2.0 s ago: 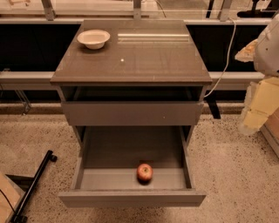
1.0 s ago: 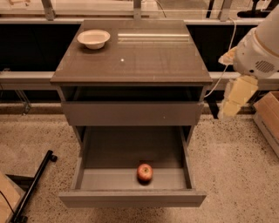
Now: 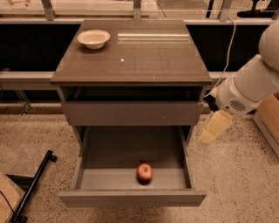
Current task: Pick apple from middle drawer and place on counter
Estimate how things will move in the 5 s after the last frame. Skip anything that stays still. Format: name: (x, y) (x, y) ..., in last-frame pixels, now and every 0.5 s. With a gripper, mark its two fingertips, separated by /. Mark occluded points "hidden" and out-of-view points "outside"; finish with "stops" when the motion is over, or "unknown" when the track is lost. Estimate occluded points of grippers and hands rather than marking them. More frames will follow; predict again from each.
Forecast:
robot gripper with yellow fingers: (201, 143)/(211, 92) (185, 155)/(201, 110) (183, 152)/(200, 107) (170, 157)/(191, 118) (157, 162)/(181, 130) (154, 164)/(178, 134) (144, 168)/(168, 141) (131, 171)/(154, 148) (126, 177)/(146, 157) (125, 180)/(142, 164) (130, 176)/(141, 166)

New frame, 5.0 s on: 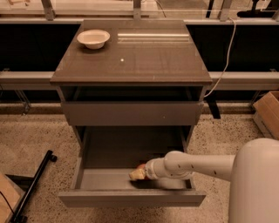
red apple: (143, 172) (148, 169) (164, 153) (185, 129) (218, 98) (230, 72) (233, 67) (206, 58) (186, 52) (169, 47) (157, 46)
robot gripper with yellow fingers: (130, 176)/(141, 166) (136, 172)/(145, 163) (152, 155)/(162, 146) (173, 132)/(185, 121) (202, 103)/(216, 88) (214, 79)/(228, 61) (217, 74)/(230, 56) (191, 64)/(204, 48) (172, 58)/(184, 42) (155, 53)/(168, 37) (143, 53)/(157, 36)

